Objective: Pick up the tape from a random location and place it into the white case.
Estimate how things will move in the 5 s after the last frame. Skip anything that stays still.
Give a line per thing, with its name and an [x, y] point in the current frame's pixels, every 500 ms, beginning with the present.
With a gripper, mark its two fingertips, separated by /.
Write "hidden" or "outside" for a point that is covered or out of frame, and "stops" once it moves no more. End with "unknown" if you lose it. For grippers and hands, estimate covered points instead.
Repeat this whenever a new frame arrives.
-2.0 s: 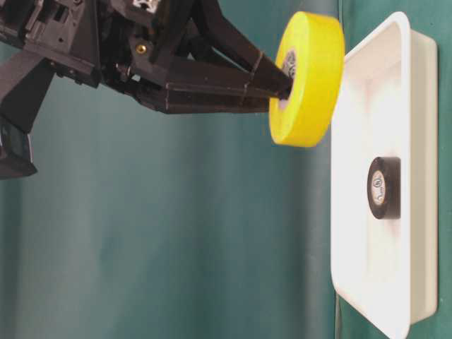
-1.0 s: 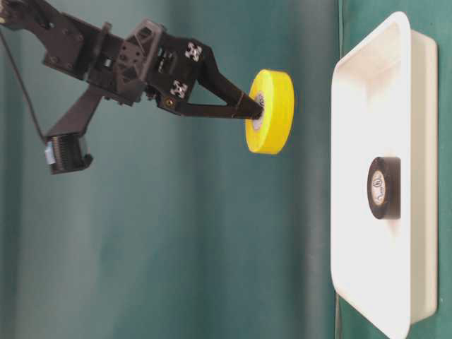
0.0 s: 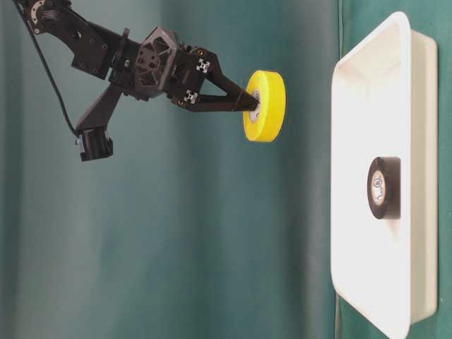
yellow tape roll: [265, 106] [265, 106] [265, 106] [278, 105] [355, 111] [375, 104] [377, 105] [383, 105] stops
right gripper: [260, 105]/[258, 105] [260, 105]/[258, 105] [260, 105]/[258, 105] [273, 105]/[271, 105] [347, 110]/[344, 110] [368, 103]/[364, 104] [370, 105]/[363, 106] [368, 107]/[351, 107] [324, 106]/[313, 106] [309, 112]/[299, 112] [319, 129]/[299, 129]

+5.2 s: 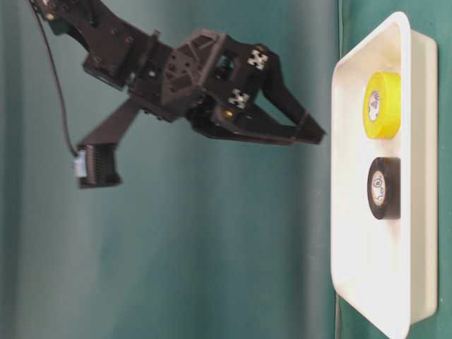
right gripper: [324, 137]/[298, 137] [234, 68]/[232, 55] [181, 28]/[193, 7] outside outside outside outside outside outside outside outside

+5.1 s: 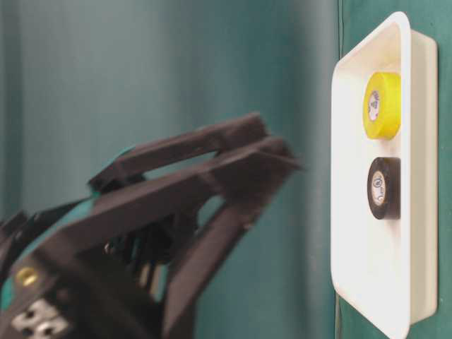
left gripper: [294, 155]/[262, 123] [348, 166]/[301, 129] [396, 175]/[335, 134] [405, 181]/[342, 140] [451, 192]/[448, 146] outside outside outside outside [427, 204]/[426, 191] [294, 229]/[289, 205]

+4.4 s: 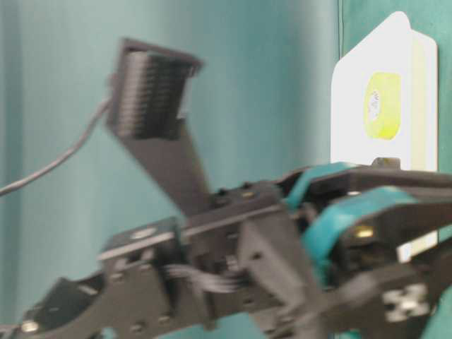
red tape roll: hidden hidden [223, 257] [153, 270] [153, 270] [170, 263] [198, 251] [214, 245] stops
left gripper: [451, 199]/[451, 188] [319, 224]/[315, 202] [212, 245]/[205, 217] [145, 258]/[138, 232] [145, 258]/[138, 232] [163, 255]/[157, 235] [191, 250]/[188, 239] [209, 248]/[207, 243] [209, 249]/[207, 245] stops

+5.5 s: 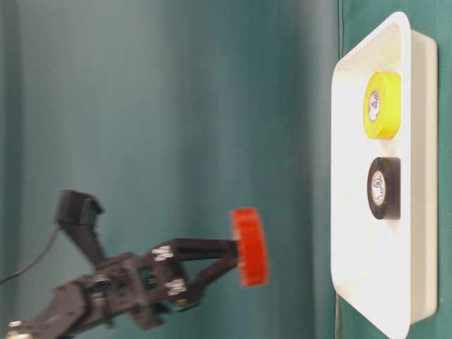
red tape roll: [250, 247] [337, 247] [366, 253] [367, 252] [373, 252] [380, 253] [384, 253] stops
left gripper: [244, 251]/[242, 246] [331, 250]/[328, 247] [360, 256]/[357, 253] [358, 254]/[354, 251] [347, 253]/[341, 251] [336, 252]/[329, 250] [327, 251]/[317, 249] [331, 249]/[313, 245] [341, 250]/[314, 241] [310, 271]/[287, 260] [240, 306]/[228, 298]

